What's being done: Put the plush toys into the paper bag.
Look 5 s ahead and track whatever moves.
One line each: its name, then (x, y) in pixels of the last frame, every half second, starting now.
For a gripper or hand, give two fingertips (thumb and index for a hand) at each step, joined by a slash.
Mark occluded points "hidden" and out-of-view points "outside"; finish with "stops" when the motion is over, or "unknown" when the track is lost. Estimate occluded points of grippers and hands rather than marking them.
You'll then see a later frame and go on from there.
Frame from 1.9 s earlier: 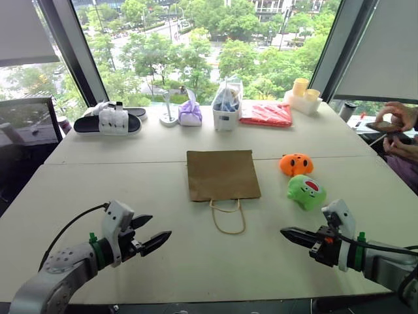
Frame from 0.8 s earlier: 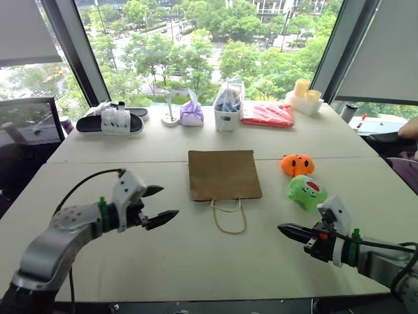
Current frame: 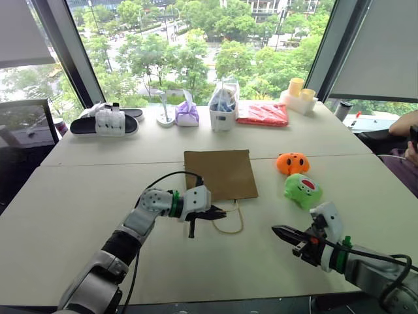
green plush toy: (302, 190) (295, 187) (292, 186) (291, 186) (292, 186) (294, 186) (296, 182) (290, 178) (269, 176) (243, 174) (218, 173)
orange plush toy: (293, 164) (285, 162) stops
left gripper: (226, 216)/(226, 212) (233, 177)/(232, 174) (236, 156)/(235, 154) (242, 137)/(239, 136) (238, 131)/(236, 130) (235, 141)/(232, 139) (235, 147)/(233, 145) (233, 140)/(230, 138) (231, 134)/(228, 132) (229, 129)/(226, 128) (227, 125)/(225, 124)
right gripper: (272, 228)/(274, 226) (226, 199)/(228, 197) (210, 189)/(213, 186) (212, 190)/(214, 188) (225, 187)/(228, 184) (266, 180)/(287, 175) (287, 184)/(300, 179) (288, 184)/(297, 179) (281, 177)/(293, 170) (273, 167)/(289, 159) (265, 158)/(285, 148)
hand on the right: (410, 142)/(406, 151) (406, 139)/(399, 140) (404, 137)/(395, 135) stops

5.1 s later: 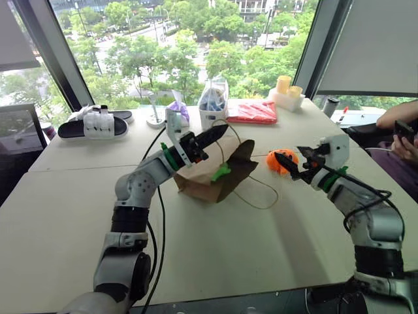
brown paper bag: (214, 170) (212, 172) (210, 170) (212, 171) (215, 172) (213, 168) (212, 167) (211, 167) (223, 173) (228, 176) (227, 176)
orange plush toy: (282, 161) (277, 164) (272, 172) (242, 182) (225, 173) (226, 171) (226, 170) (225, 169) (231, 168) stops
left gripper: (229, 126)/(226, 124) (228, 125)/(225, 123) (225, 121)/(223, 119) (226, 121)/(224, 120) (226, 118)/(224, 117) (220, 108)/(218, 107) (217, 109)/(215, 107) (214, 110)/(212, 108) (211, 112)/(208, 110) (209, 124)/(206, 122) (193, 164)/(185, 156)
right gripper: (274, 152)/(297, 147) (273, 161)/(283, 154) (272, 169)/(278, 165) (242, 181)/(247, 176) (221, 172)/(231, 164) (242, 171)/(262, 165) (252, 179)/(264, 176) (263, 188)/(265, 186) (264, 154)/(267, 152) (256, 157)/(259, 155) (229, 182)/(233, 179)

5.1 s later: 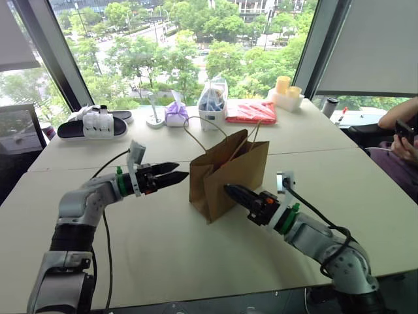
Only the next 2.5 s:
brown paper bag: (227, 176) (230, 177) (238, 168) (246, 157) (253, 177) (251, 186)
left gripper: (189, 173)/(180, 164) (217, 187)/(204, 169) (226, 170)/(216, 158) (229, 149)/(224, 146) (217, 169)/(213, 164) (187, 188)/(181, 176)
right gripper: (223, 186)/(227, 184) (217, 184)/(221, 183) (225, 200)/(229, 198) (235, 219)/(238, 217) (248, 224)/(251, 222) (259, 228)/(262, 226)

